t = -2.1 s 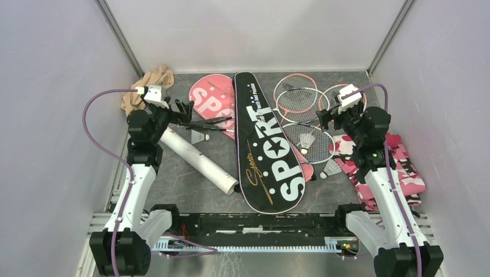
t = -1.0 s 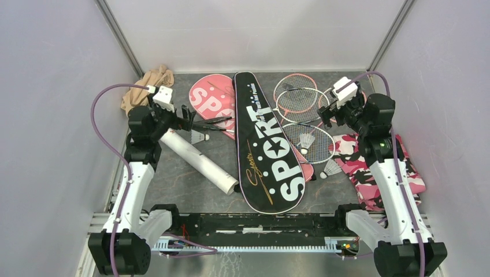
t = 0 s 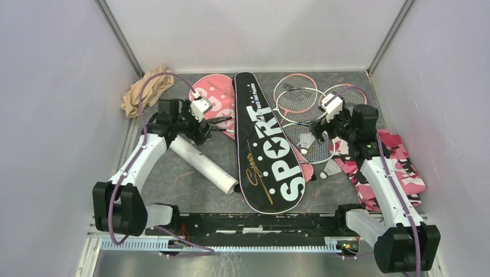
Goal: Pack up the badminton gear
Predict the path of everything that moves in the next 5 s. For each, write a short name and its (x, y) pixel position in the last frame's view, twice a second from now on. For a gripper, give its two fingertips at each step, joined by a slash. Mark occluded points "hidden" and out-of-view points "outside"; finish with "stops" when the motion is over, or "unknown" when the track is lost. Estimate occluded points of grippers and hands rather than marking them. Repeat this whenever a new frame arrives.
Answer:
robot's left gripper: (198, 121)/(211, 135) (223, 126)/(233, 143) (233, 126)/(232, 147) (242, 131)/(232, 149) (247, 136)/(236, 147) (247, 137)/(236, 147) (245, 138)/(235, 146) (221, 125)/(220, 144) (170, 126)/(190, 131) (170, 154)/(188, 144) (174, 160)/(189, 146)

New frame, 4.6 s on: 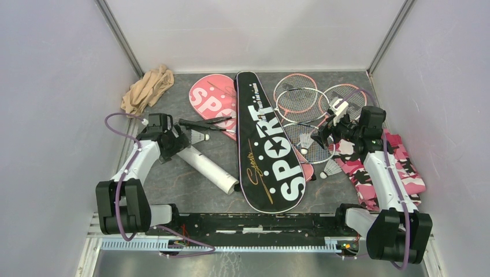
white shuttlecock tube: (198, 161) (198, 163) (198, 165) (194, 166) (189, 160) (185, 139) (188, 127) (203, 139) (217, 149) (219, 152) (218, 157)
white shuttlecock: (305, 141) (305, 141) (305, 141) (305, 141) (305, 141) (305, 141) (305, 141) (305, 141) (303, 141) (289, 141) (271, 143)
robot's left gripper: (171, 158)/(188, 146) (176, 161)/(190, 148) (176, 162)/(188, 149) (172, 159)/(183, 148) (167, 149)/(178, 139) (170, 130)/(183, 124) (175, 104)/(188, 105) (211, 120)/(222, 129) (225, 136)/(232, 148) (229, 139)/(233, 154) (230, 146)/(233, 161)
robot's right gripper: (312, 135)/(326, 120) (311, 136)/(325, 120) (311, 136)/(324, 120) (310, 136)/(324, 121) (310, 136)/(323, 120) (309, 136)/(322, 120) (309, 134)/(322, 119) (309, 134)/(322, 119) (301, 134)/(313, 118) (278, 141)/(280, 122) (263, 151)/(262, 140)

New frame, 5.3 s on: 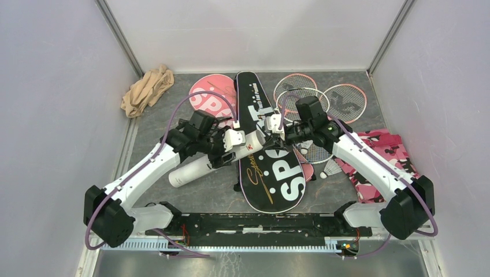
white shuttlecock tube: (217, 158) (217, 161) (218, 160) (217, 161) (215, 163) (211, 165) (207, 162) (202, 146) (198, 136) (199, 141) (199, 143)
white shuttlecock: (266, 142) (265, 143) (266, 143) (266, 142) (267, 141) (270, 138) (273, 138) (273, 145) (273, 151) stops
robot's left gripper: (229, 148)/(232, 163) (230, 150)/(232, 166) (232, 150)/(234, 166) (232, 152)/(233, 172) (232, 152)/(233, 170) (227, 155)/(227, 173) (218, 149)/(221, 166) (202, 124)/(212, 138) (202, 122)/(213, 136) (206, 131)/(212, 146) (207, 134)/(211, 150)
robot's right gripper: (263, 147)/(263, 147) (263, 151)/(263, 151) (264, 152)/(264, 152) (263, 150)/(263, 150) (263, 151)/(263, 151) (268, 155)/(268, 155) (276, 142)/(276, 142) (273, 156)/(273, 155) (272, 161)/(275, 143) (294, 133)/(301, 117) (304, 134)/(308, 121)

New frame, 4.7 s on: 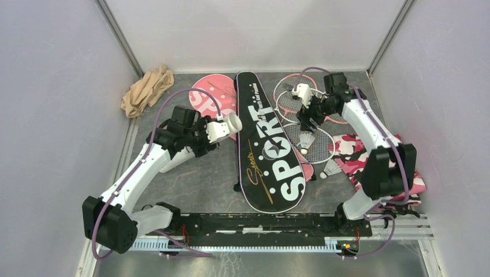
white shuttlecock tube: (199, 143) (200, 144) (201, 144) (201, 145) (204, 145) (210, 144) (213, 143) (214, 144) (214, 147) (214, 149) (214, 152)
white shuttlecock: (305, 144) (306, 139) (306, 135) (306, 130) (294, 111) (274, 106) (264, 110) (260, 117) (257, 124) (255, 128) hidden
robot's left gripper: (206, 133)/(212, 149) (208, 135)/(212, 151) (208, 134)/(212, 151) (208, 134)/(213, 150) (213, 135)/(216, 151) (220, 135)/(225, 150) (223, 134)/(228, 149) (224, 134)/(229, 149) (225, 138)/(230, 153) (227, 141)/(230, 156) (227, 143)/(230, 158)
robot's right gripper: (301, 129)/(307, 114) (305, 140)/(307, 128) (309, 140)/(309, 136) (309, 134)/(309, 134) (302, 112)/(302, 112) (277, 106)/(277, 106) (269, 112)/(269, 112) (266, 122)/(266, 122) (260, 131)/(260, 131) (258, 136)/(258, 136) (259, 148)/(256, 137)

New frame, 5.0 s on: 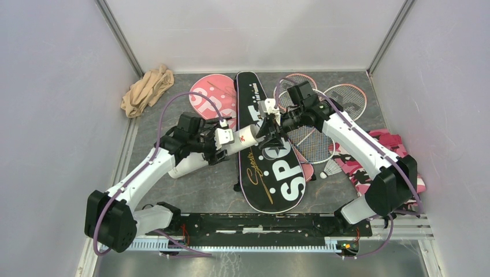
white shuttlecock: (331, 169) (331, 169) (331, 169) (331, 169) (331, 169) (331, 169) (330, 169) (333, 160) (323, 134) (288, 120) (266, 119)
robot's right gripper: (259, 147)/(256, 137) (262, 153)/(256, 136) (256, 163)/(248, 142) (273, 140)/(274, 116) (299, 142)/(306, 120) (330, 155)/(340, 141) (332, 170)/(337, 164) (335, 167)/(335, 167) (328, 138)/(328, 138) (291, 121)/(291, 121) (269, 124)/(269, 124)

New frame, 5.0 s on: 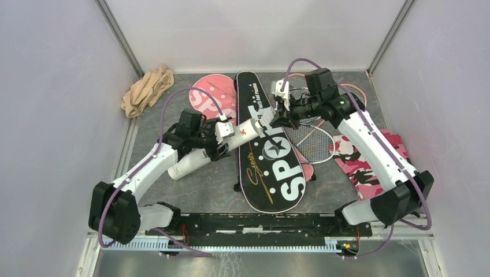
white shuttlecock tube: (214, 148) (214, 149) (214, 149) (213, 150) (212, 150) (212, 147) (202, 142) (183, 134) (165, 131) (153, 133) (149, 132)
white shuttlecock: (266, 119) (260, 123) (257, 126) hidden hidden hidden hidden hidden hidden hidden hidden
robot's left gripper: (227, 139)/(231, 154) (227, 140)/(231, 154) (227, 140)/(231, 154) (226, 141)/(231, 155) (226, 140)/(230, 155) (224, 136)/(229, 150) (212, 131)/(220, 143) (187, 118)/(199, 126) (167, 115)/(181, 119) (148, 118)/(163, 118) (146, 116)/(161, 117)
robot's right gripper: (270, 123)/(270, 123) (262, 130)/(262, 130) (261, 142)/(260, 133) (257, 145)/(255, 134) (252, 153)/(248, 137) (258, 146)/(256, 123) (271, 138)/(274, 115) (250, 145)/(253, 126) (224, 148)/(226, 128) (209, 149)/(211, 131) (199, 150)/(201, 133)

